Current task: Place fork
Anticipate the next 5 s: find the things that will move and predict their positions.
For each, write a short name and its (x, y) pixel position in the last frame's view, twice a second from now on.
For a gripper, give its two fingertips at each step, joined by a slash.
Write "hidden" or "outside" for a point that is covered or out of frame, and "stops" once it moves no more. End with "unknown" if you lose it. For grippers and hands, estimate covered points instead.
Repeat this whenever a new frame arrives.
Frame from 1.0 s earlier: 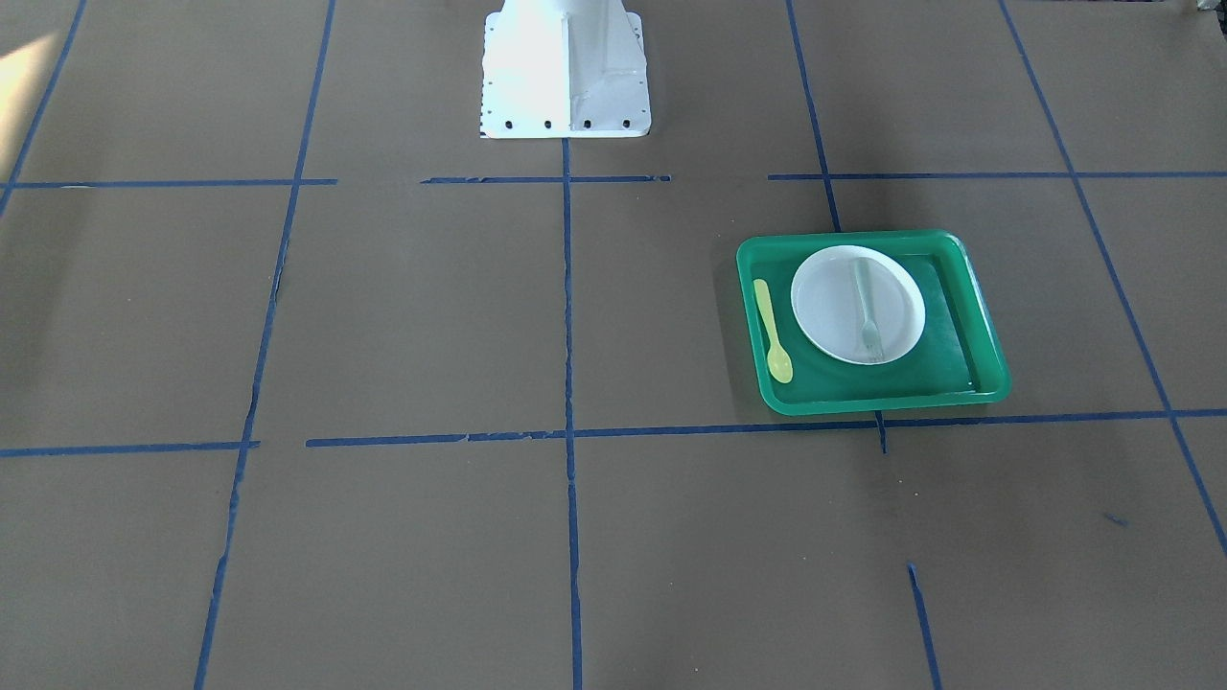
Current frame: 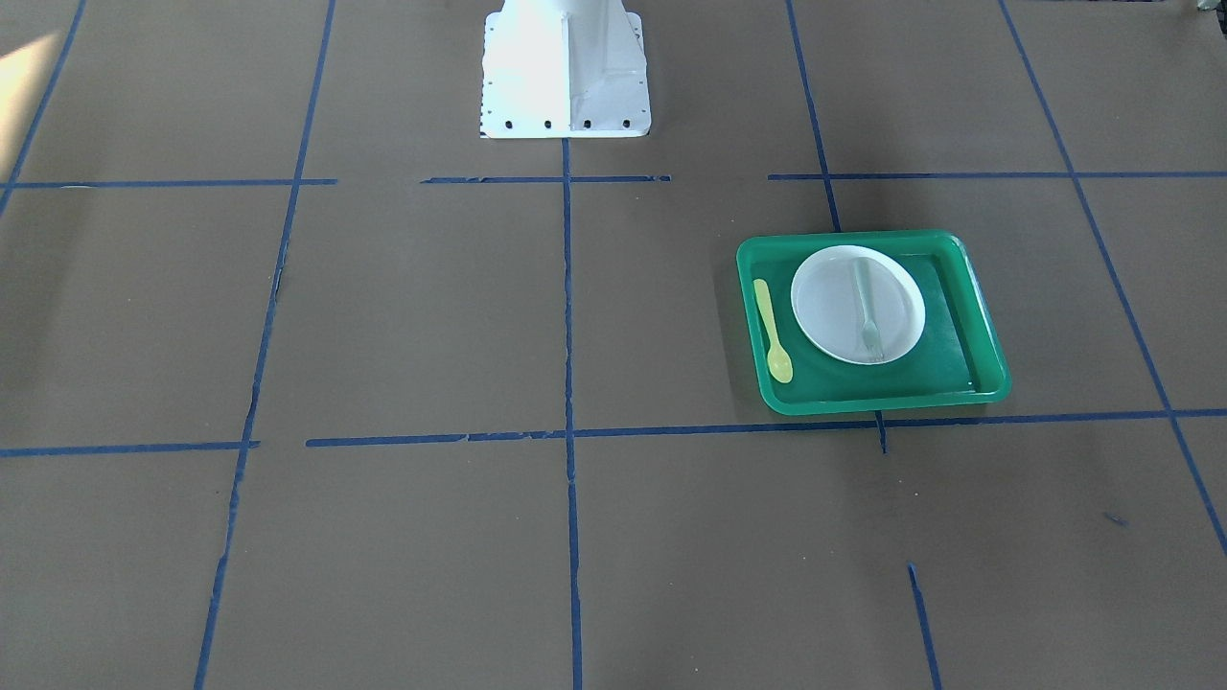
pale green plastic fork: (867, 309) (867, 309) (867, 309) (867, 309) (867, 309) (867, 309) (867, 309) (867, 309) (915, 312) (949, 315) (950, 319)
robot's left gripper: outside outside/(1165, 259) (1090, 294)/(1019, 287) (975, 304)/(911, 301) (920, 304)/(862, 302) (890, 303)/(850, 301) (883, 302)/(850, 300) (870, 301)/(859, 301) (900, 307)/(888, 307) (958, 301)/(946, 300) (966, 300)/(946, 299)

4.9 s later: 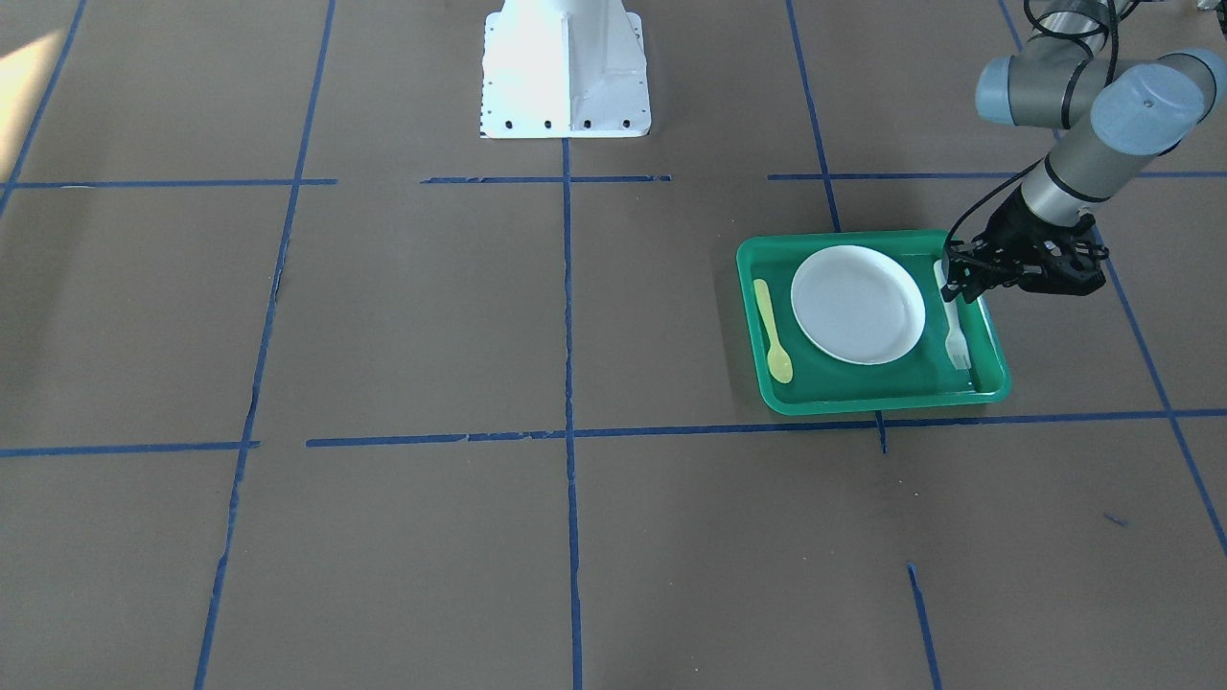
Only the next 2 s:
robot's left gripper: (963, 300)/(948, 299) (990, 288)/(934, 286) (1092, 273)/(1029, 264) outside/(1196, 235) outside

